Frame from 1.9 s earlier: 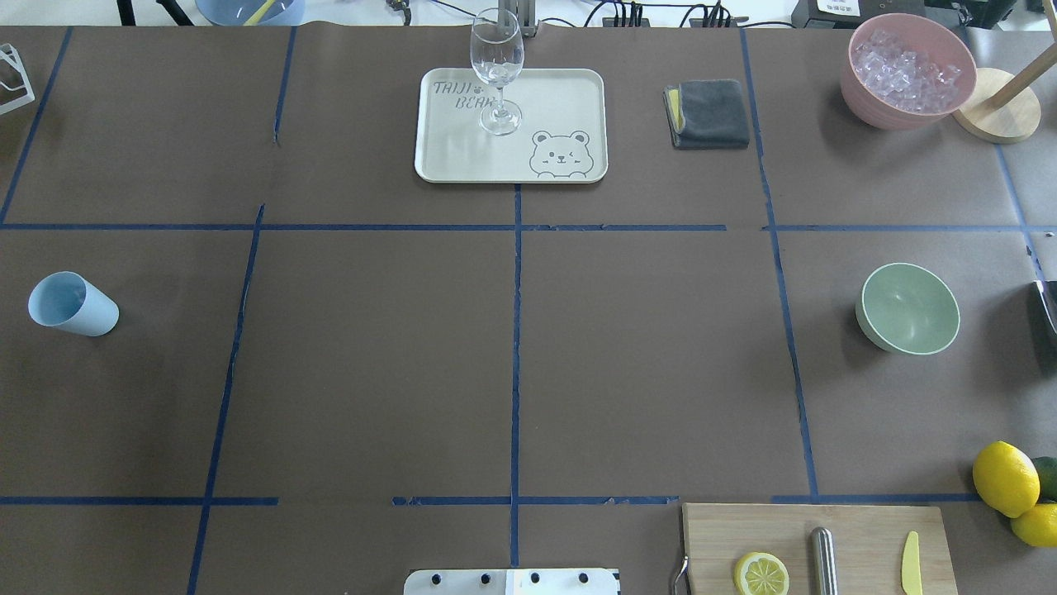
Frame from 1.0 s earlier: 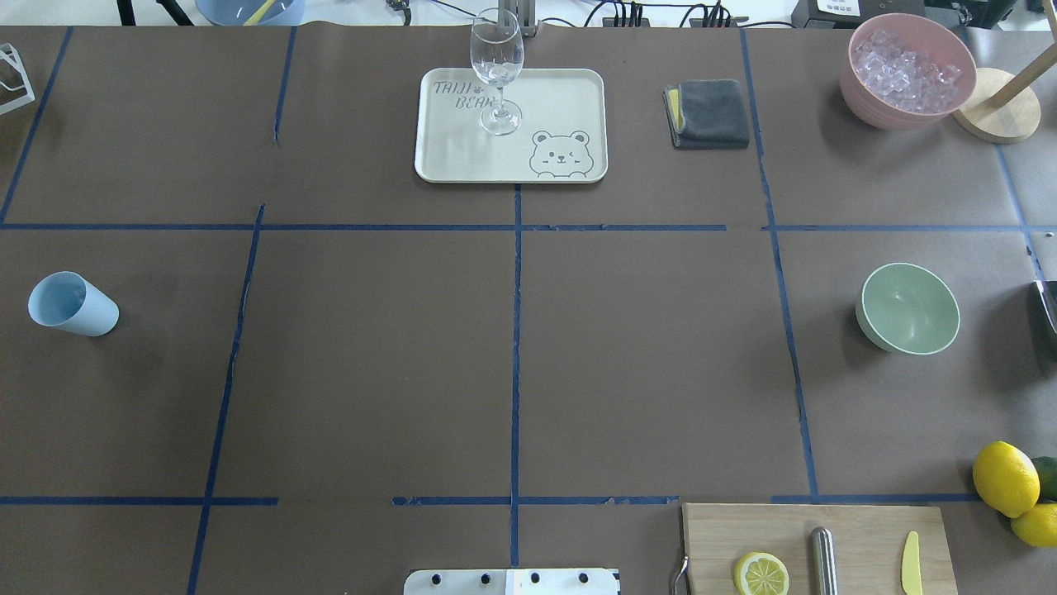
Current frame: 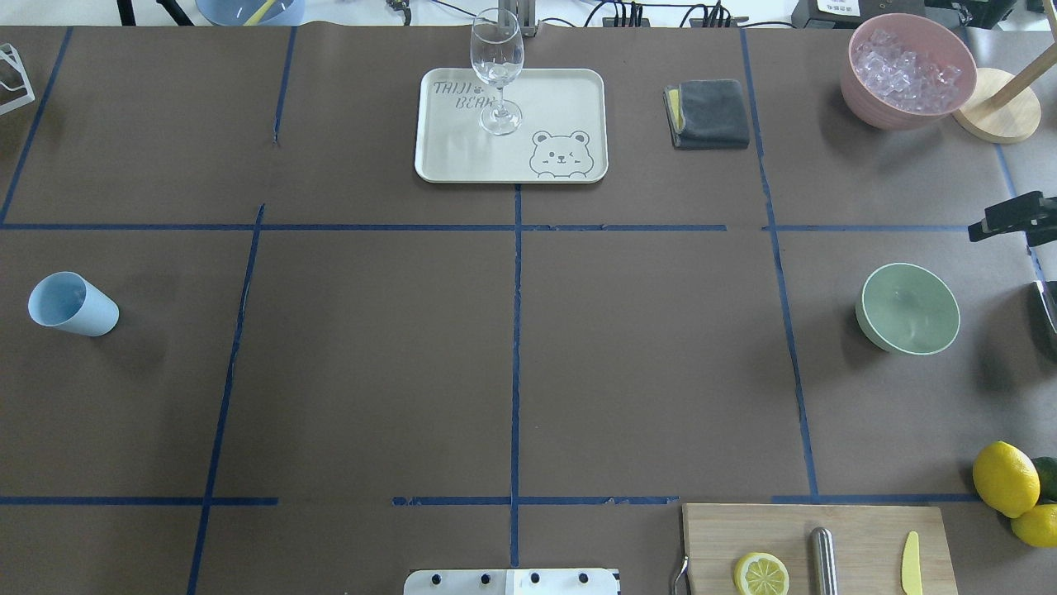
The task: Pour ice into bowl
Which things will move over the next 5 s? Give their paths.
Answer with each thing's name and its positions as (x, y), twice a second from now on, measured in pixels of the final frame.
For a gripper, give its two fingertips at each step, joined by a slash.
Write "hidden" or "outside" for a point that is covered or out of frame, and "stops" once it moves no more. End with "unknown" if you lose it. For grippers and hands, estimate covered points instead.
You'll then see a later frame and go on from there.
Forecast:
green bowl: (907, 309) (907, 309) (907, 309) (905, 310) (872, 303) (783, 268) (694, 233) (610, 240) (544, 268) (499, 285) (457, 296)
light blue cup: (73, 304) (73, 304) (73, 304) (73, 304) (73, 304) (73, 304) (73, 304) (73, 304) (73, 304) (76, 292) (81, 274)
robot's left gripper: outside outside outside outside outside outside/(4, 291) (1, 345)/(68, 342) (15, 337)/(82, 334) (43, 315)/(108, 310) (53, 301)/(118, 296) (71, 295)/(128, 291)
robot's right gripper: (974, 234)/(1027, 239) (917, 283)/(969, 284) (920, 311)/(971, 311) (931, 317)/(945, 317) (918, 310)/(920, 310) (860, 262)/(862, 263) (740, 240)/(743, 241) (648, 257)/(651, 258) (575, 294)/(579, 295) (533, 304)/(537, 305) (511, 310)/(514, 311)

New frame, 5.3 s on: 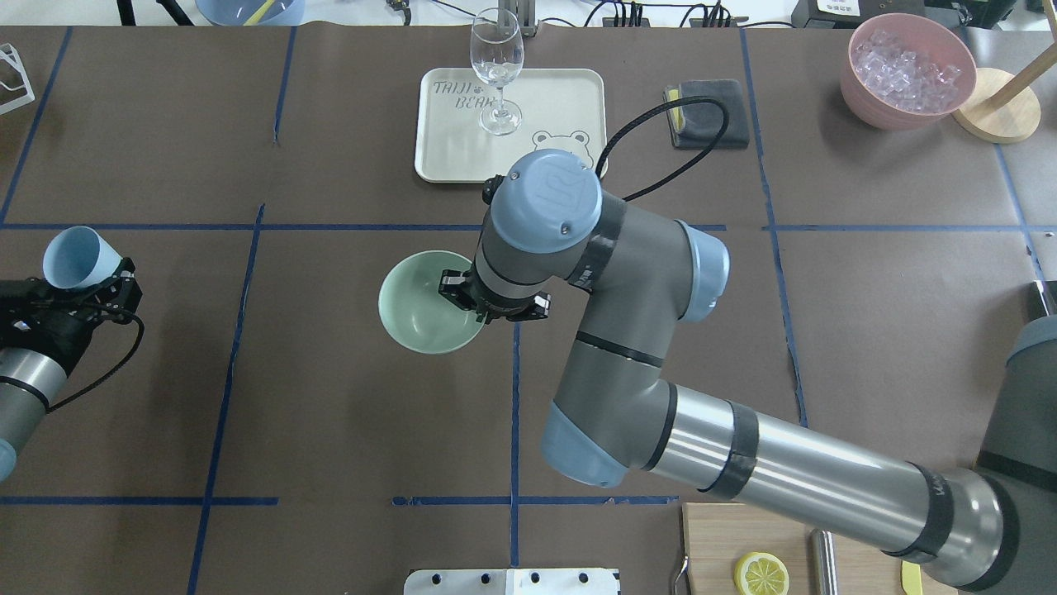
green bowl: (431, 302) (391, 321) (377, 321) stops
light blue cup: (84, 263) (75, 229) (78, 222) (134, 221) (211, 239) (235, 259) (251, 263) (266, 265) (271, 257) (279, 251) (280, 249)
ice cubes: hidden hidden hidden hidden (213, 248) (228, 261) hidden hidden hidden (360, 310) (372, 320)
robot's left gripper: (79, 262)/(129, 263) (69, 225)/(122, 228) (71, 216)/(126, 224) (126, 209)/(180, 223) (186, 222)/(239, 240) (206, 235)/(250, 261) (241, 232)/(272, 261) (254, 229)/(267, 258) (267, 221)/(267, 249) (279, 216)/(270, 243) (281, 216)/(269, 242)
robot's right gripper: (482, 315)/(485, 315) (435, 329)/(438, 330) (410, 320)/(426, 322) (426, 285)/(489, 298) (523, 282)/(588, 295) (538, 281)/(603, 294) (544, 279)/(609, 291) stops

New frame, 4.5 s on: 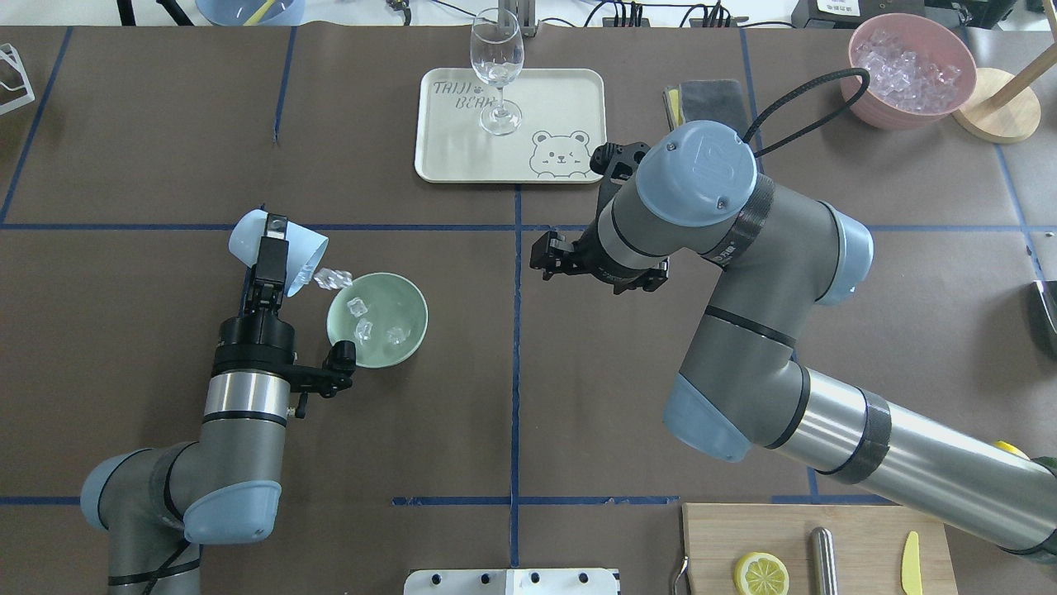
light blue cup: (279, 251) (280, 249) (281, 246) (253, 261) (225, 277) (154, 291) (47, 303) (27, 308) (28, 310) (40, 314) (53, 318)
ice cubes: (358, 309) (371, 319) (383, 329) stops
robot's left gripper: (279, 217)/(270, 243) (281, 216)/(269, 242) (285, 212)/(277, 240) (301, 221)/(304, 254) (245, 239)/(274, 275) (114, 262)/(164, 295) (37, 279)/(94, 304) (18, 296)/(71, 307) (30, 301)/(79, 306) (60, 308)/(107, 311) (60, 312)/(107, 316)
robot's right gripper: (548, 273)/(612, 285) (548, 272)/(613, 285) (546, 272)/(610, 286) (542, 272)/(607, 285) (540, 272)/(606, 286) (533, 273)/(599, 286) (529, 276)/(595, 289) (524, 282)/(590, 295) (489, 298)/(555, 312) (447, 305)/(511, 319) (409, 299)/(473, 313)

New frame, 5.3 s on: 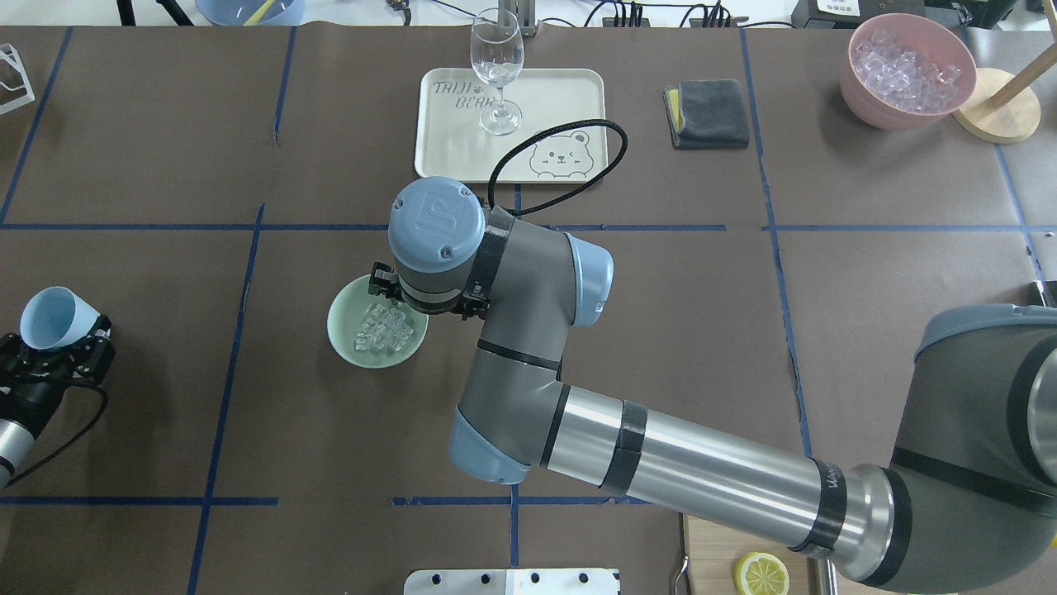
green bowl: (377, 321) (377, 321) (374, 319) (365, 312) (391, 269) (567, 220) (761, 208) (839, 250) (913, 292) (922, 297) (922, 297)
ice cubes: (383, 329) (383, 329) (381, 328) (371, 323) (396, 282) (561, 239) (745, 228) (821, 267) (892, 307) (903, 309) (903, 309)
robot's left gripper: (58, 312)/(105, 316) (46, 305)/(110, 310) (32, 273)/(102, 281) (4, 224)/(79, 238) outside/(29, 185) outside outside outside outside outside outside
robot's right gripper: (399, 298)/(462, 312) (399, 314)/(459, 325) (407, 328)/(444, 335) (410, 325)/(415, 326) (437, 283)/(441, 284) (599, 234)/(603, 235) (790, 215)/(794, 215) (911, 255)/(915, 256) (944, 294)/(947, 295) (948, 286)/(989, 286) (1047, 252)/outside

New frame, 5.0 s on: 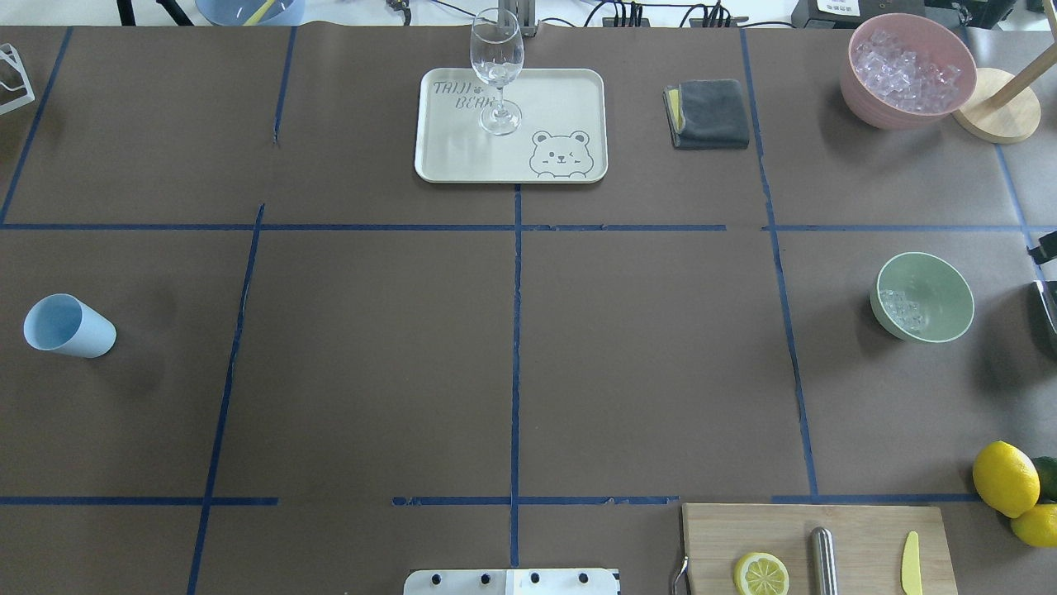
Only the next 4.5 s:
robot's right gripper: (1054, 249)/outside outside outside outside outside outside outside outside stops

